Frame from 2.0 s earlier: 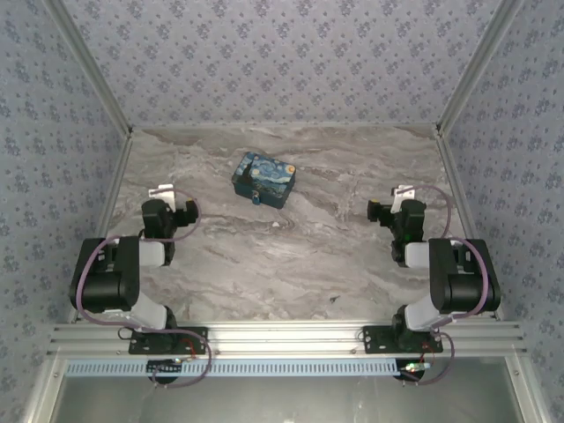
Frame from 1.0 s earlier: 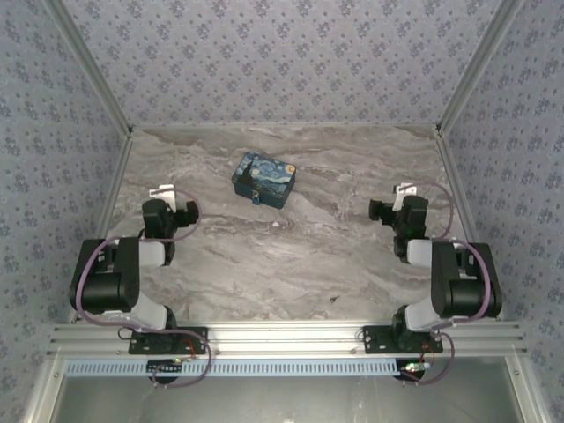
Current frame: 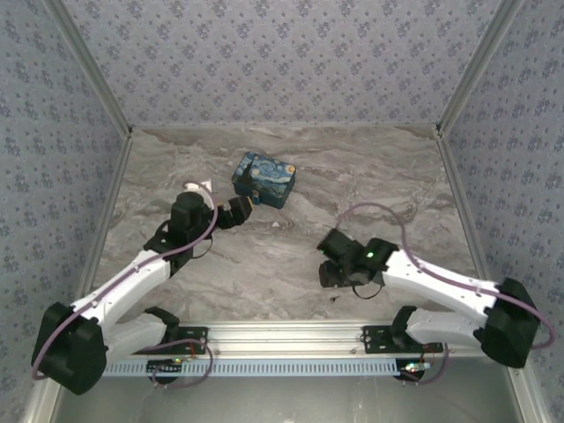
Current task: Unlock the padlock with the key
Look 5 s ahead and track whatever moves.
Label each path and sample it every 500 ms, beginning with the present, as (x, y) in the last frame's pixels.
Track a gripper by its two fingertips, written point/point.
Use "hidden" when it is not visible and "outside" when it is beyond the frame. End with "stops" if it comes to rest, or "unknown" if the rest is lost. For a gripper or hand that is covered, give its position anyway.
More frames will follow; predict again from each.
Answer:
small metal key: (334, 299) (334, 299) (334, 299) hidden hidden hidden hidden (305, 216) (304, 218) (305, 216) (306, 214)
robot's left gripper: (222, 205)/(247, 200) (225, 205)/(249, 198) (224, 204)/(249, 197) (224, 203)/(249, 197) (221, 199)/(246, 191) (225, 209)/(242, 189) (252, 202)/(265, 189) (289, 207)/(299, 202) (301, 214)/(307, 211) stops
robot's right gripper: (327, 277)/(345, 275) (325, 295)/(335, 293) (325, 298)/(333, 297) (328, 301)/(332, 300) (327, 286)/(328, 286) (310, 239)/(311, 239) (307, 228)/(307, 228) (306, 226)/(306, 226) (305, 227)/(305, 227) (305, 225)/(305, 224) (306, 222)/(306, 222)

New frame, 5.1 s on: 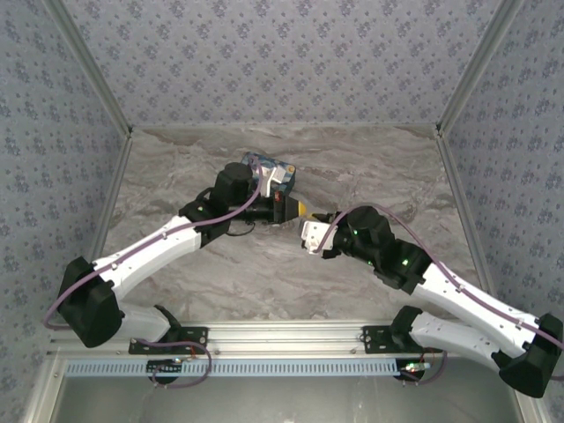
small metal key: (307, 214) (304, 204) (301, 193) (302, 192) (304, 192) (304, 191) (304, 191) (304, 191) (317, 204) (330, 217) (339, 226)
robot's left gripper: (304, 210)/(304, 210) (298, 196)/(298, 196) (298, 185)/(298, 185) (301, 183)/(301, 183) (303, 184)/(303, 184) (303, 183)/(303, 183) (303, 183)/(303, 183) (303, 183)/(303, 183) (297, 182)/(305, 184) (261, 166)/(286, 168) (272, 173)/(296, 177)
robot's right gripper: (306, 224)/(307, 220) (315, 217)/(326, 204) (331, 197)/(338, 195) (316, 198)/(321, 194) (305, 196)/(309, 192) (303, 195)/(306, 192) (303, 194)/(305, 192) (303, 195)/(304, 194) (305, 196)/(305, 196) (329, 218)/(329, 218) (345, 235)/(345, 235)

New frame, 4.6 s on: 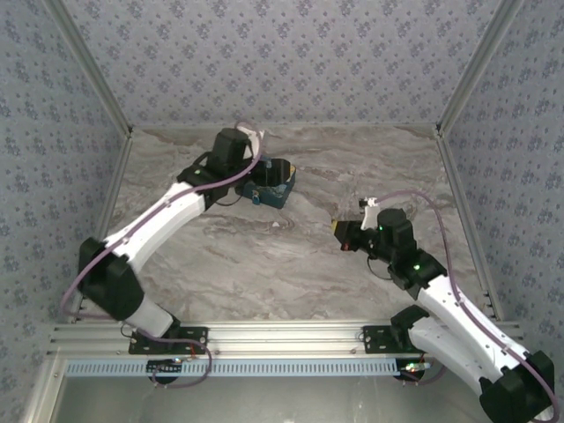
blue Starry Night tin box: (264, 180) (264, 180) (270, 186) (286, 201) (300, 202) (309, 195) stops
small blue padlock: (256, 198) (256, 198) (259, 202) (269, 211) (281, 212) (292, 209) (292, 209) (292, 209) hidden hidden hidden
small metal key: (332, 219) (340, 227) (347, 233) (350, 235) (352, 236) (351, 233) (338, 219) (324, 206) (316, 199) (312, 198) (312, 198)
robot's left gripper: (262, 165)/(287, 168) (274, 173)/(298, 177) (279, 179)/(301, 186) (289, 200)/(312, 208) (310, 202)/(331, 209) (315, 188)/(338, 196) (258, 185)/(280, 189) (271, 204)/(285, 205) (278, 207)/(289, 209) (287, 206)/(297, 208) (291, 209)/(298, 211)
robot's right gripper: (334, 224)/(334, 224) (346, 236)/(346, 236) (348, 238)/(348, 238) (351, 241)/(351, 241) (355, 243)/(356, 243) (355, 243)/(356, 243) (339, 238)/(340, 238) (326, 215)/(326, 215) (316, 200)/(316, 200) stops

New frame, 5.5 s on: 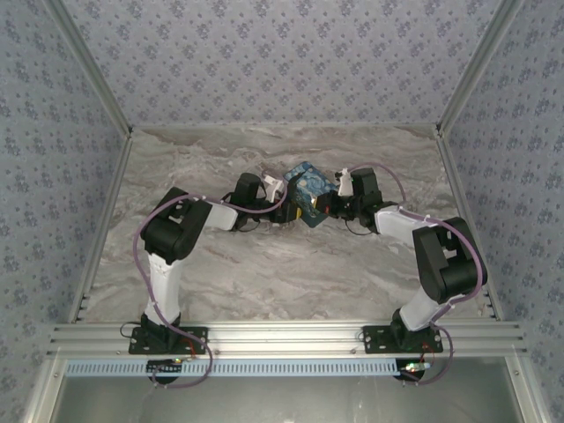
blue Starry Night tin box: (309, 194) (309, 193) (309, 193) (312, 197) (315, 202) stops
small metal key: (312, 198) (311, 198) (311, 197) (316, 216) (323, 240) hidden hidden hidden hidden hidden hidden
robot's left gripper: (294, 211)/(301, 213) (294, 211)/(300, 211) (295, 211)/(299, 211) (296, 217)/(300, 216) (304, 224)/(308, 223) stops
robot's right gripper: (314, 204)/(314, 204) (313, 204)/(314, 204) (313, 204)/(313, 204) (320, 193)/(320, 193) (326, 244)/(326, 244) (322, 247)/(322, 247) (323, 243)/(324, 243) (322, 240)/(322, 240) (320, 237)/(320, 237) stops

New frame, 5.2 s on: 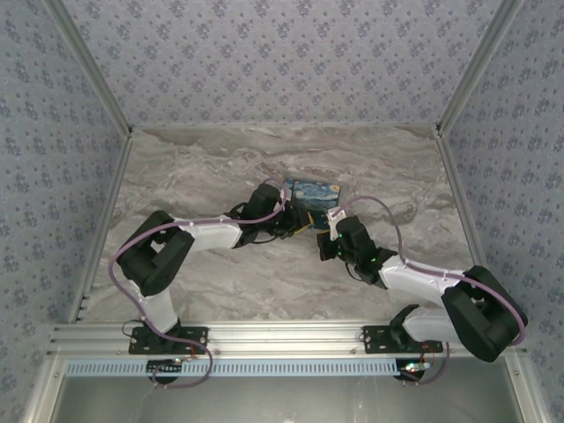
small blue padlock: (311, 223) (312, 222) (312, 220) (312, 223) (312, 226) (312, 226) (310, 227) (306, 228) (301, 228) stops
robot's left gripper: (308, 225)/(311, 222) (307, 223)/(311, 220) (308, 221)/(312, 218) (308, 224)/(312, 221) (309, 227)/(313, 224) (308, 227)/(314, 222) (302, 229)/(312, 221) (284, 220)/(296, 208) (286, 226)/(294, 216) (292, 229)/(297, 221) (296, 230)/(300, 224)
robot's right gripper: (319, 235)/(319, 235) (318, 231)/(318, 231) (316, 227)/(316, 227) (316, 230)/(316, 230) (316, 233)/(316, 233) (315, 234)/(316, 234) (315, 238)/(315, 238) (313, 239)/(314, 239) (306, 237)/(306, 237) stops

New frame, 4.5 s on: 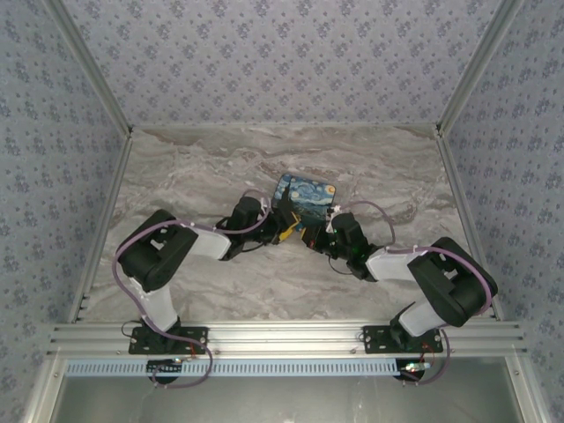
robot's left gripper: (292, 229)/(297, 221) (296, 230)/(300, 224) (299, 228)/(301, 225) (300, 229)/(301, 227) (297, 230)/(298, 228) (295, 230)/(296, 229) (297, 235)/(298, 233) stops
robot's right gripper: (302, 234)/(302, 234) (302, 235)/(303, 235) (301, 235)/(302, 236) (305, 234)/(312, 238) (311, 227)/(330, 225) (312, 245)/(328, 225) (313, 256)/(321, 233) (306, 249)/(310, 238) (303, 244)/(305, 237) (303, 241)/(303, 239) (303, 238)/(304, 238)

